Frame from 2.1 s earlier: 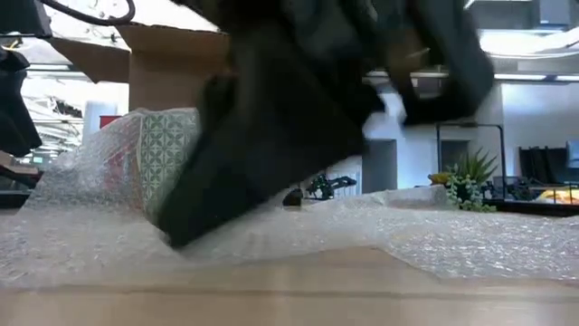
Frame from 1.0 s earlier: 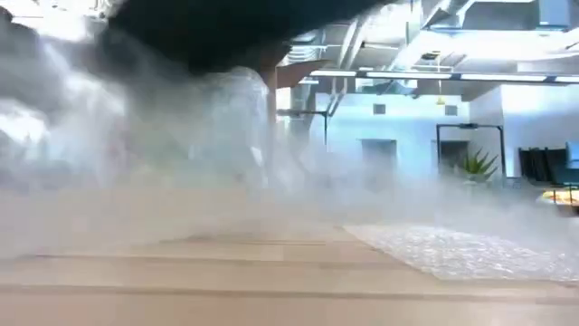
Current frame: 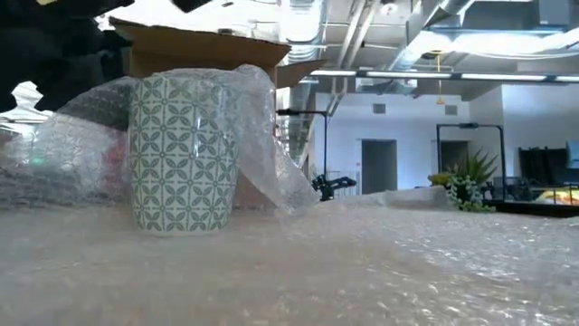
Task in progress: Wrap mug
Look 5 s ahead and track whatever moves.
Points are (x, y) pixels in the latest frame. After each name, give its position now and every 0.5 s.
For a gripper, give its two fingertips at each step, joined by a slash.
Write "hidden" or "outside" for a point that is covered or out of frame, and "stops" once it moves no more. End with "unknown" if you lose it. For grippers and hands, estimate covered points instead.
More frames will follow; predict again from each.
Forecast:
green patterned white mug: (183, 155) (182, 155) (181, 155) (181, 155) (184, 153) (191, 154) (191, 154) (201, 149) (188, 152) stops
left gripper: (136, 131)/(141, 126) (129, 137)/(135, 132) (121, 144)/(129, 138) (111, 148)/(119, 143) (99, 147)/(106, 142) stops
right gripper: (187, 12)/(177, 3) (178, 28)/(168, 19) (168, 43)/(159, 36) (164, 70)/(156, 63) (182, 121)/(174, 115) (183, 120)/(175, 114) (204, 92)/(196, 87) (197, 168)/(190, 162) (186, 145)/(178, 139) (182, 151)/(175, 145) (218, 58)/(211, 52)

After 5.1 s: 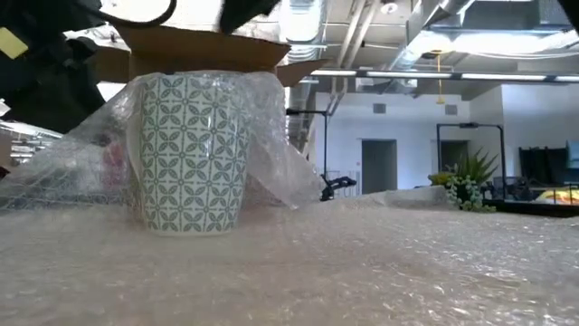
green patterned white mug: (192, 154) (192, 154) (192, 154) (192, 154) (194, 153) (207, 150) (217, 152) stops
clear bubble wrap sheet: (241, 226) (241, 226) (202, 199) (173, 166) (174, 127) (164, 137) (171, 150) (178, 159) (180, 160) (183, 158) (177, 161)
left gripper: (103, 146)/(110, 140) (101, 146)/(109, 140) (100, 138)/(119, 128) (99, 130)/(128, 116) (95, 122)/(131, 109) (86, 120)/(131, 104) outside (166, 88)/(177, 79) (166, 90)/(177, 81) (166, 91)/(176, 81) (166, 57)/(176, 49)
right gripper: (227, 34)/(220, 27) (507, 260)/(496, 252) (382, 214)/(374, 203) (271, 147)/(263, 135) (220, 35)/(209, 25) (221, 68)/(211, 63) (231, 93)/(222, 87) (228, 99)/(219, 92) (220, 83)/(212, 77) (213, 59)/(204, 51) (238, 110)/(229, 104)

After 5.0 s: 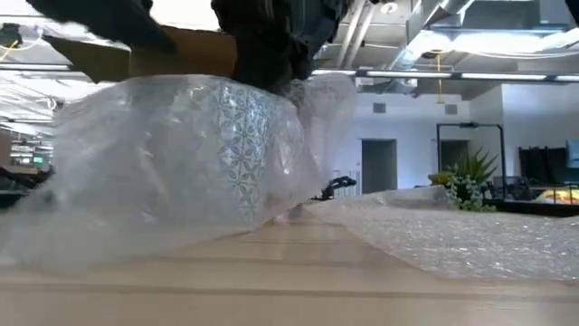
green patterned white mug: (220, 152) (214, 152) (213, 155) stops
clear bubble wrap sheet: (177, 161) (185, 163) (189, 150) (217, 146) (240, 226) (240, 227) (240, 228) (211, 156) (198, 139) (197, 153) (199, 162)
clear bubble wrap sheet: (461, 234) (461, 234) (461, 234) (461, 234) (461, 234) (460, 233) (459, 233) (448, 232) (444, 233) stops
left gripper: (166, 57)/(176, 49) (158, 35)/(166, 26) (153, 57)/(161, 48) (150, 59)/(158, 50) (151, 57)/(158, 48) (151, 60)/(159, 52) (152, 64)/(159, 55) (143, 69)/(153, 58) (147, 95)/(164, 83) (170, 93)/(181, 84) (149, 55)/(184, 40)
right gripper: (238, 110)/(229, 104) (235, 109)/(226, 102) (221, 67)/(212, 61) (255, 45)/(243, 36) (377, 41)/(351, 22) (425, 135)/(441, 135) (472, 230)/(530, 249) (349, 111)/(356, 108) (243, 52)/(234, 43) (228, 78)/(219, 70) (230, 93)/(219, 86)

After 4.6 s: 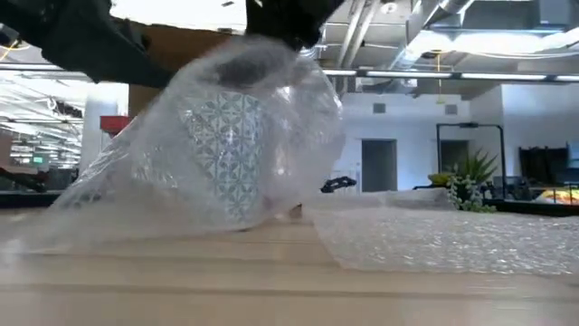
green patterned white mug: (212, 157) (211, 158) (201, 158) (200, 158) (202, 158) (202, 159) (199, 159) stops
clear bubble wrap sheet: (197, 157) (199, 164) (202, 153) (205, 151) (207, 147) (206, 146) (200, 144) (197, 143) (193, 142) (187, 139) (188, 145)
left gripper: (175, 91)/(185, 82) (142, 45)/(184, 29) (150, 34)/(166, 16) (130, 72)/(148, 39) (156, 86)/(169, 65) (142, 89)/(150, 78) (114, 63)/(121, 54) (104, 67)/(111, 58) (129, 83)/(139, 74) (176, 86)/(189, 76) (178, 95)/(189, 86)
right gripper: (229, 86)/(220, 79) (230, 94)/(219, 88) (212, 91)/(202, 85) (212, 89)/(204, 82) (219, 94)/(211, 87) (218, 92)/(211, 85) (211, 90)/(204, 83) (215, 100)/(208, 93) (217, 114)/(210, 107) (213, 125)/(206, 118) (214, 125)/(207, 119)

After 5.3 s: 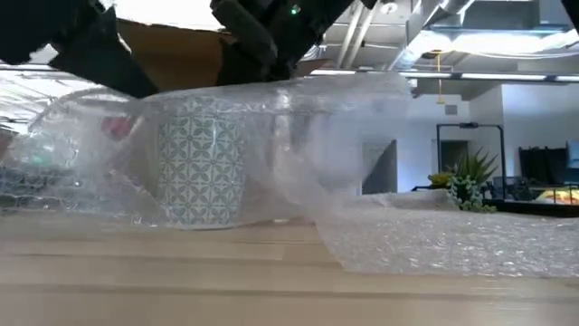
clear bubble wrap sheet: (194, 154) (192, 151) (190, 157) (186, 147) (183, 137) (190, 149) stops
left gripper: (151, 103)/(162, 95) (134, 110)/(145, 101) (145, 51)/(155, 42) (105, 62)/(115, 53) (66, 72)/(75, 63) (78, 76)/(86, 67) (87, 78)/(94, 69) (89, 65)/(97, 57) (96, 43)/(104, 35) (136, 47)/(144, 39) (161, 61)/(169, 52)
right gripper: (217, 125)/(210, 119) (209, 52)/(198, 37) (207, 136)/(199, 129) (203, 104)/(194, 97) (198, 72)/(189, 64) (200, 129)/(191, 123) (201, 130)/(193, 124) (199, 144)/(191, 138) (199, 168)/(190, 162) (203, 142)/(195, 136) (213, 116)/(205, 110)

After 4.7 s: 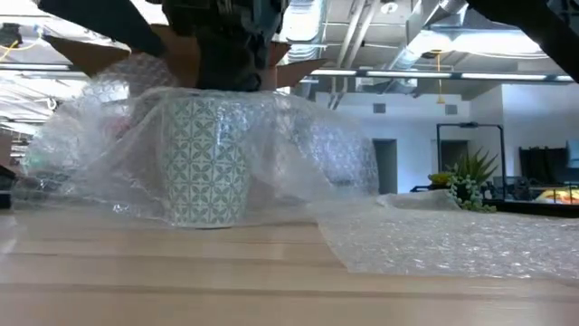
green patterned white mug: (203, 160) (203, 160) (209, 157) (209, 157) (203, 160) (202, 160) (209, 159) (209, 159) (209, 159) (210, 158) (216, 157)
left gripper: (159, 59)/(167, 50) (159, 52)/(166, 43) (145, 14)/(152, 6) outside outside outside outside outside outside outside outside
right gripper: (206, 125)/(198, 119) (214, 121)/(206, 115) (209, 152)/(201, 146) (204, 138)/(196, 132) (192, 102)/(184, 95) (192, 154)/(184, 148) (198, 113)/(190, 106) (188, 53)/(180, 45) (202, 116)/(194, 110) (207, 147)/(199, 140) (216, 150)/(207, 144)

